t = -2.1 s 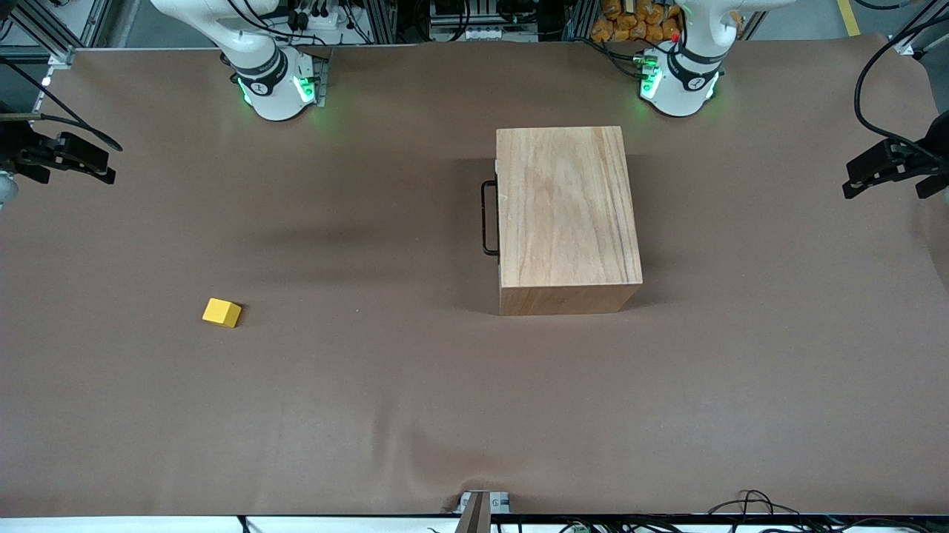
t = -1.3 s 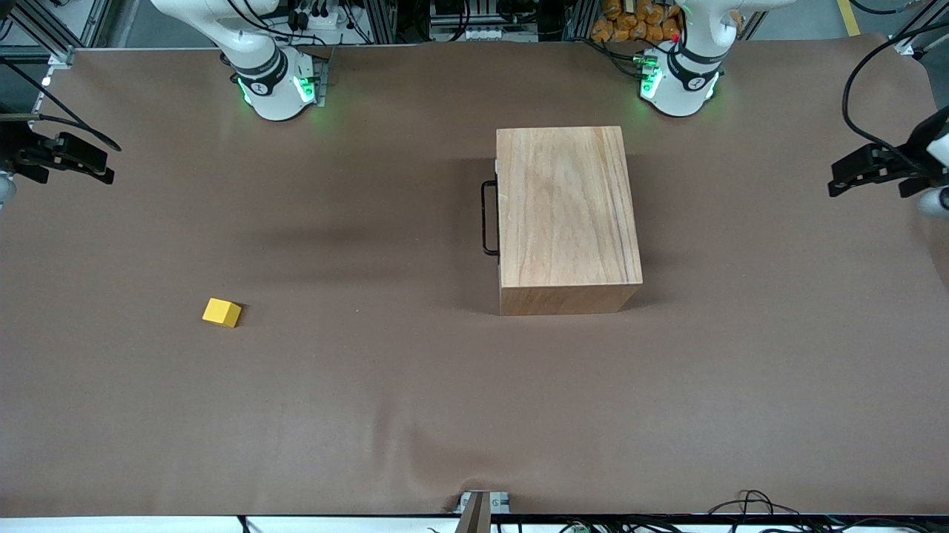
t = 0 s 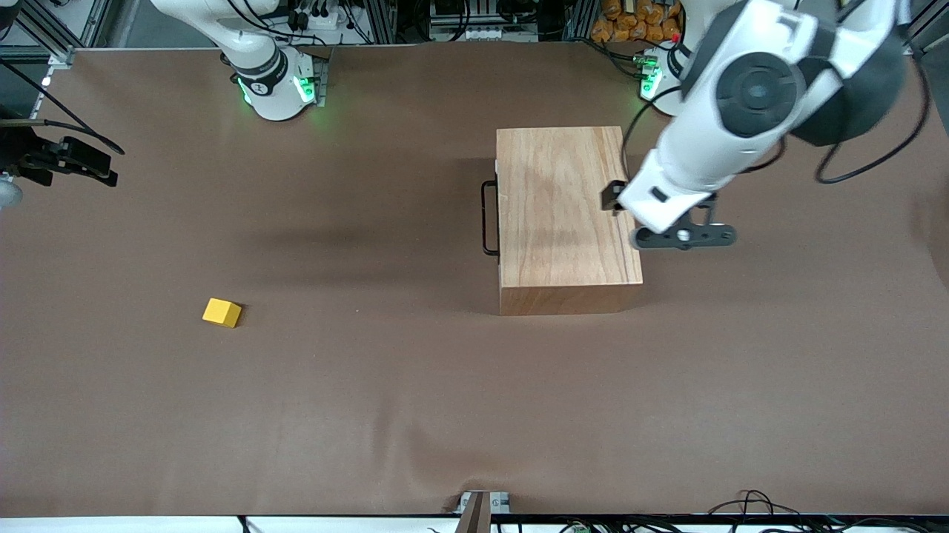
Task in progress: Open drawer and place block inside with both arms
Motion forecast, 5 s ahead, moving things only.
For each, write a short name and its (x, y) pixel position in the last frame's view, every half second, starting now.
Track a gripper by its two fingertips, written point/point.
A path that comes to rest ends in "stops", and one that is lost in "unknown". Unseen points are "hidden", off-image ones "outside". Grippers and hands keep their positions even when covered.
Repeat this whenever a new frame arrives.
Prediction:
wooden drawer with black handle: (558, 218) (558, 218) (558, 218) (558, 218) (558, 218) (558, 218) (558, 218) (557, 218) (555, 218) (545, 218) (536, 218)
robot's left gripper: (616, 211)/(671, 208) (536, 211)/(588, 203) (475, 217)/(521, 209) (448, 210)/(492, 202) (441, 213)/(483, 204) (442, 212)/(483, 207) (444, 214)/(485, 209) (446, 215)/(486, 211) (441, 216)/(481, 213) (427, 215)/(467, 213) (411, 215)/(453, 215)
robot's right gripper: (53, 180)/(113, 181) (56, 182)/(116, 183) (58, 184)/(117, 184) (60, 184)/(119, 184) (63, 186)/(122, 185) (67, 188)/(126, 188) (80, 196)/(138, 195) (88, 198)/(146, 196) (94, 207)/(151, 205) (93, 209)/(150, 207) (100, 218)/(156, 216)

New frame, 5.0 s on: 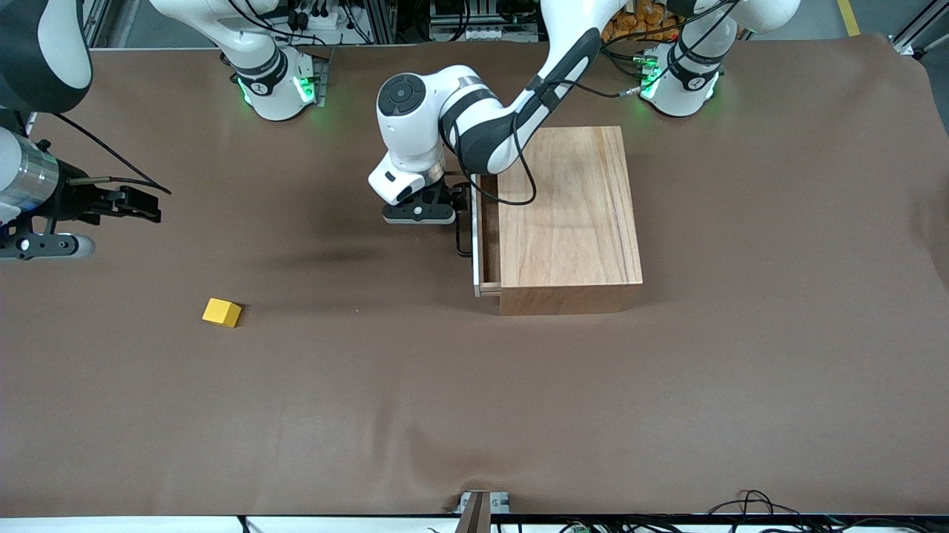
yellow block: (222, 312) (222, 312) (222, 312) (222, 312) (222, 312) (222, 312) (220, 312) (213, 308) (204, 299) (262, 278) (359, 250)
wooden drawer with black handle: (535, 218) (535, 218) (535, 218) (533, 218) (524, 218) (503, 218) (485, 218) stops
robot's left gripper: (411, 215)/(452, 215) (405, 208)/(446, 209) (417, 206)/(458, 207) (421, 209)/(460, 210) (407, 208)/(448, 211) (388, 202)/(428, 208) (364, 191)/(405, 200) (348, 175)/(393, 185) (406, 198)/(459, 201) (515, 242)/(571, 244) (676, 268)/(734, 269)
robot's right gripper: (101, 219)/(157, 216) (105, 224)/(160, 222) (105, 241)/(160, 239) (139, 267)/(187, 268) (180, 293)/(220, 296) (189, 304)/(225, 309) (199, 304)/(230, 310) (207, 306)/(228, 309) (178, 296)/(201, 291) (260, 282)/(283, 270) (366, 241)/(392, 234)

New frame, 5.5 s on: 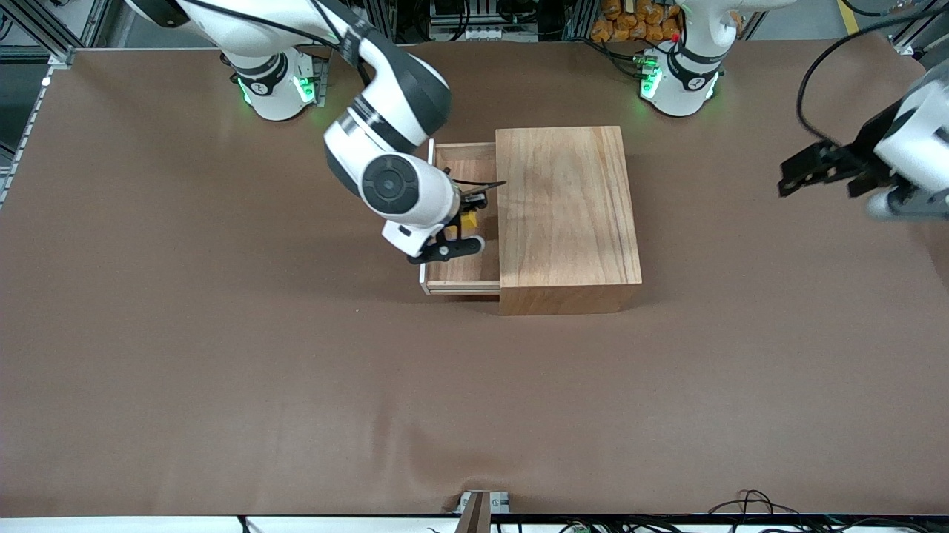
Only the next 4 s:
robot's left gripper: (782, 194)/(846, 193) (823, 156)/(888, 152) (833, 167)/(898, 161) (844, 174)/(909, 169) (841, 176)/(906, 171) stops
robot's right gripper: (447, 211)/(472, 205) (455, 215)/(479, 211) (449, 216)/(476, 213) (439, 221)/(481, 220) (401, 212)/(450, 213) (254, 246)/(308, 238) (100, 202)/(162, 194) (47, 172)/(110, 164) (47, 167)/(108, 162)

